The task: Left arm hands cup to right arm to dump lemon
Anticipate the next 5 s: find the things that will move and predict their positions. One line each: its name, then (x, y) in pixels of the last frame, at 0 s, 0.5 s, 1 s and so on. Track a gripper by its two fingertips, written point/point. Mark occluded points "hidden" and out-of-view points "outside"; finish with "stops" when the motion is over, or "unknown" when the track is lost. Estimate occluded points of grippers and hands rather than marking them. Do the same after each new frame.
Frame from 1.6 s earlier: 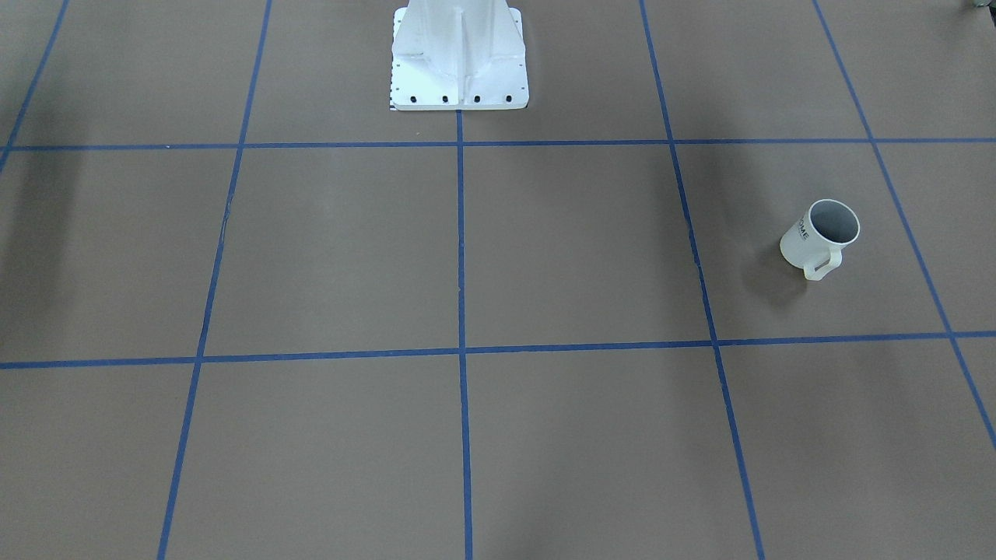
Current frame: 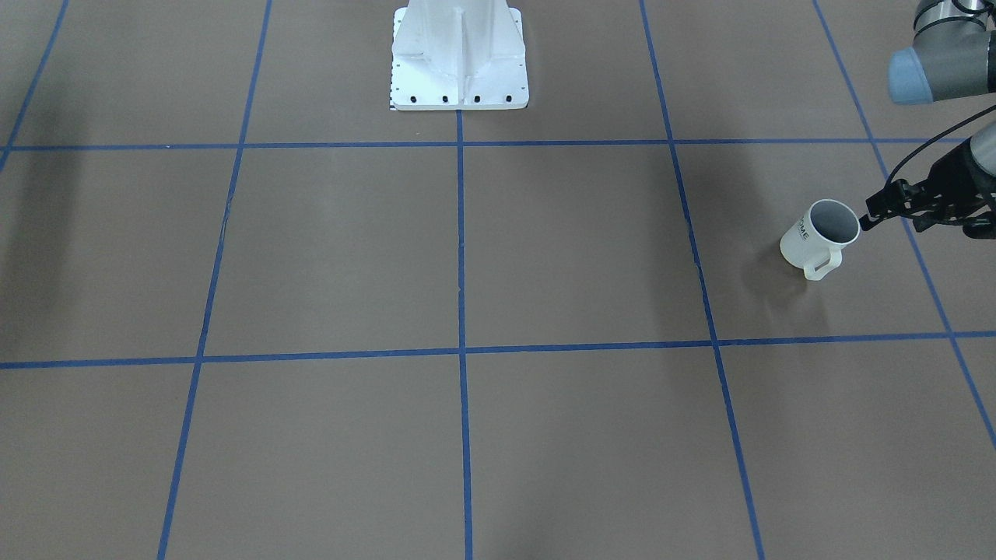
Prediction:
white mug: (820, 240) (820, 240) (820, 240) (815, 232) (803, 217) (744, 212) (671, 210) (599, 209) (531, 230) (477, 249) (461, 253)
robot's left gripper: (914, 229)/(864, 227) (892, 231)/(842, 225) (873, 238)/(827, 228) (851, 238)/(833, 233) (827, 218)/(826, 218) (815, 208)/(813, 208) (718, 209)/(716, 209) (624, 196)/(622, 197) (558, 209)/(556, 210) (499, 231)/(497, 232) (485, 236)/(483, 237)
robot's right gripper: outside outside outside outside outside outside outside (13, 263)/outside (164, 272)/(92, 307) (303, 252)/(235, 285) (385, 217)/(322, 244)

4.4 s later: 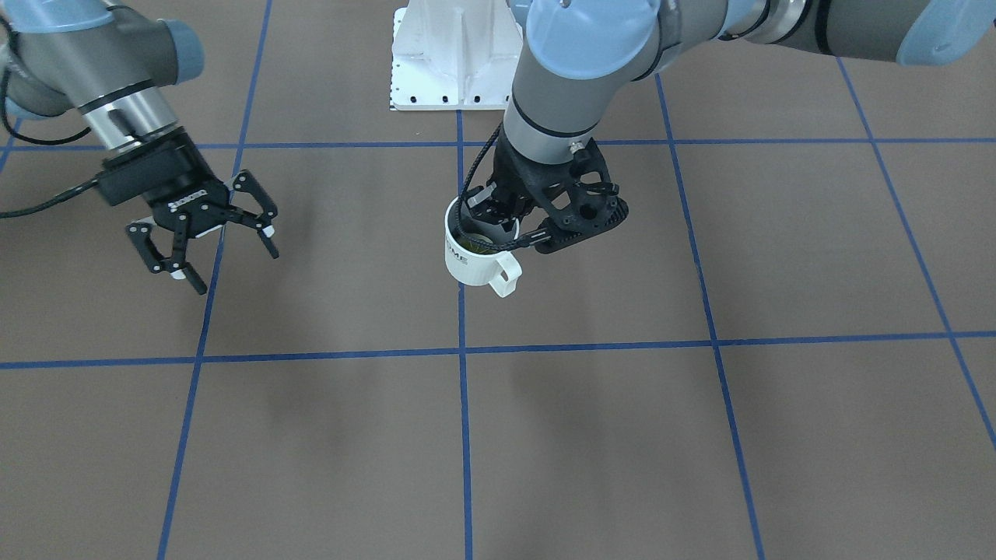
white mug: (481, 247) (465, 252) (449, 256) (436, 245) (423, 234) (418, 226) (414, 218) (411, 210) (407, 205) (403, 201) (401, 198)
yellow-green lemon: (479, 247) (463, 250) (446, 253) (434, 243) (422, 233) (416, 224) (412, 216) (408, 207) (404, 203) (401, 199) (399, 196)
robot's left gripper: (509, 227)/(507, 228) (488, 236)/(485, 237) (477, 232)/(475, 233) (458, 219)/(456, 220) (447, 208)/(445, 209) (444, 202)/(442, 203) (436, 194)/(434, 195) (435, 186)/(432, 187) (431, 181)/(429, 182) (427, 177)/(425, 178) (424, 174)/(422, 175)
robot's right gripper: (271, 260)/(201, 294) (374, 224)/(309, 252) (413, 199)/(351, 225) (432, 190)/(370, 215) (442, 185)/(377, 208) (439, 192)/(373, 213) stops

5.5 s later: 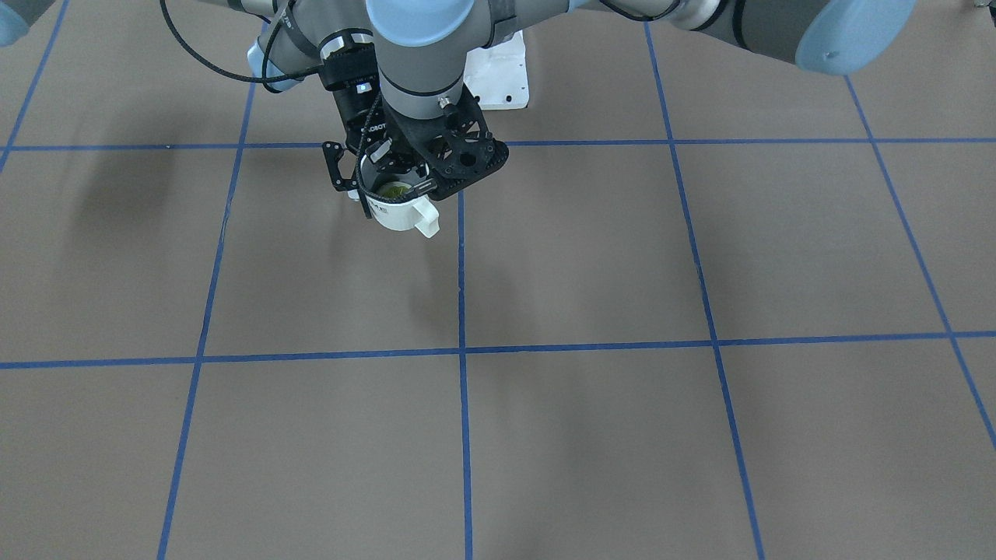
white mug: (398, 194) (392, 193) (377, 190) (363, 187) (261, 193) (154, 197) (63, 187) (14, 204) hidden hidden hidden
yellow-green lemon: (397, 193) (391, 193) (378, 195) (365, 196) hidden hidden hidden hidden hidden hidden hidden
robot's left gripper: (423, 172)/(421, 173) (426, 170)/(416, 175) (448, 149)/(394, 173) (477, 137)/(410, 163) (491, 142)/(423, 170) (496, 147)/(430, 175) (497, 152)/(432, 181) (501, 157)/(439, 187) (499, 155)/(437, 185) stops
robot's right gripper: (433, 200)/(372, 218) (433, 201)/(374, 219) (433, 200)/(374, 218) (406, 198)/(347, 220) (316, 212)/(257, 234) (185, 212)/(125, 231) (91, 199)/(31, 218) (18, 208)/outside outside outside outside

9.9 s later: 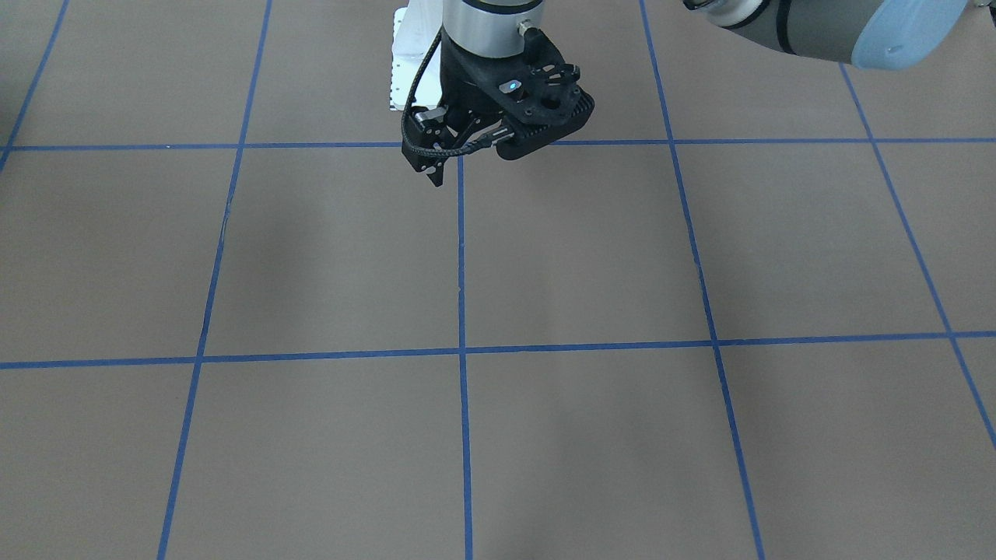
robot's left gripper: (503, 153)/(437, 184) (504, 154)/(438, 185) (505, 154)/(439, 186) (509, 157)/(443, 188) (517, 162)/(450, 192) (526, 171)/(462, 201) (533, 176)/(471, 207) (538, 179)/(475, 208) (549, 188)/(487, 216) (547, 199)/(482, 222) (527, 202)/(462, 225)
robot's right gripper: outside outside outside outside outside outside outside outside outside (23, 222)/outside (163, 277)/(100, 303)

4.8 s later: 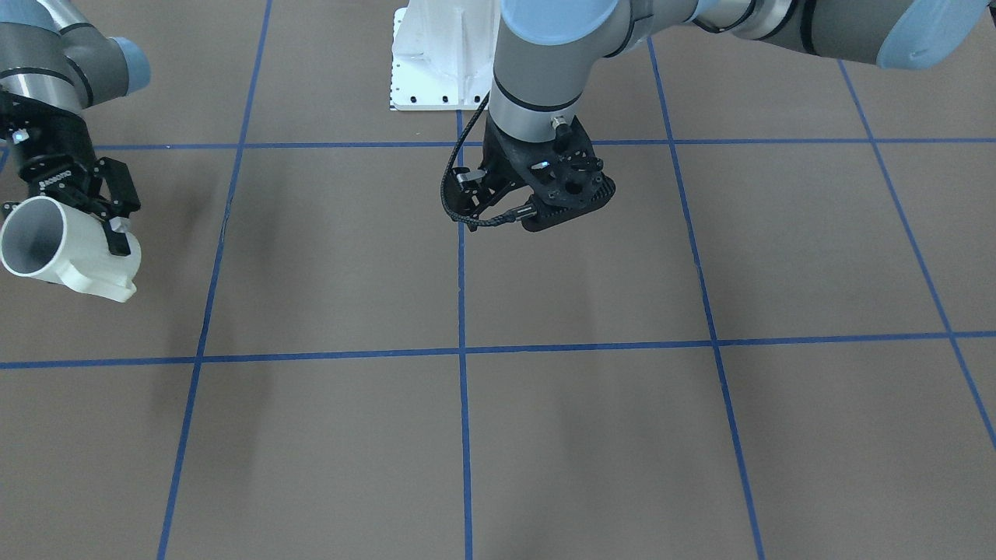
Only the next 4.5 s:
white mug: (70, 249) (176, 259) (282, 270) (334, 265) (365, 255) (376, 247) (387, 239) (398, 231) (406, 225) (408, 224)
robot's left gripper: (536, 205)/(472, 227) (509, 198)/(441, 220) (473, 202)/(405, 226) (462, 199)/(390, 223) (438, 206)/(375, 226) (448, 200)/(388, 223) (463, 193)/(408, 210) (454, 188)/(404, 204) (444, 188)/(403, 201) (443, 190)/(407, 201)
robot's right gripper: (112, 260)/(52, 286) (244, 291)/(178, 313) (332, 291)/(267, 307) (381, 276)/(318, 292) (401, 268)/(340, 283) (420, 254)/(360, 269) (433, 244)/(372, 259) (436, 239)/(375, 254) (443, 231)/(382, 247) (444, 230)/(382, 246)

